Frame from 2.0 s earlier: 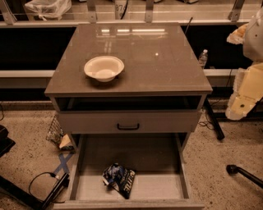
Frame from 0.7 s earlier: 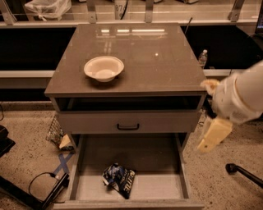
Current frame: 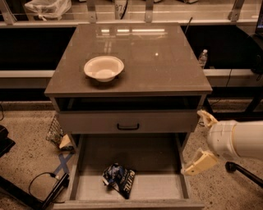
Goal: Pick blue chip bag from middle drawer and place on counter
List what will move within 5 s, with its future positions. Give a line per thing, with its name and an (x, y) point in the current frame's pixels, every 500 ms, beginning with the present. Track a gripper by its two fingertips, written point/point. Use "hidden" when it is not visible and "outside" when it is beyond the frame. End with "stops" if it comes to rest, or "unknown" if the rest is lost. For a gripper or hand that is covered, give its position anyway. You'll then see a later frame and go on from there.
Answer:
blue chip bag: (119, 180) (119, 180) (119, 180) (119, 180) (119, 180) (119, 180) (119, 180) (118, 180) (117, 182) (116, 183) (112, 183)
robot gripper with cream fingers: (198, 112)/(182, 172) (201, 109)/(184, 169) (198, 110)/(180, 169) (178, 125)/(155, 175) (159, 139)/(136, 179) (149, 145)/(126, 184) (138, 151)/(116, 188) (129, 157)/(110, 191) (122, 163)/(110, 185) (115, 169)/(110, 179) (109, 174)/(106, 180)

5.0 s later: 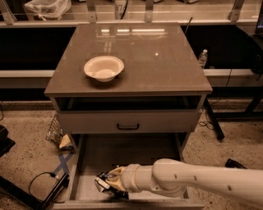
blue chip bag: (112, 183) (107, 186) (109, 184) (109, 184) (115, 164) (125, 135) (135, 106) (145, 71) (147, 56) (144, 55) (142, 57)
robot gripper with cream fingers: (109, 174)/(106, 180) (104, 176)/(100, 185) (106, 173)/(101, 184) (106, 172)/(101, 183) (112, 150)/(107, 160) (121, 118)/(118, 126) (130, 86)/(128, 92) (141, 50)/(138, 55) (143, 35)/(140, 39) (140, 35)/(137, 39) (138, 40)/(136, 44)

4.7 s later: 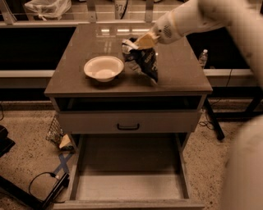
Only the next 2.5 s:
blue chip bag: (141, 59) (143, 56) (144, 53) (143, 48) stops
robot gripper with cream fingers: (136, 40)/(134, 43) (139, 40)/(137, 44) (140, 37)/(138, 40) (140, 31)/(138, 34) (140, 28)/(138, 31) (138, 29)/(136, 32)

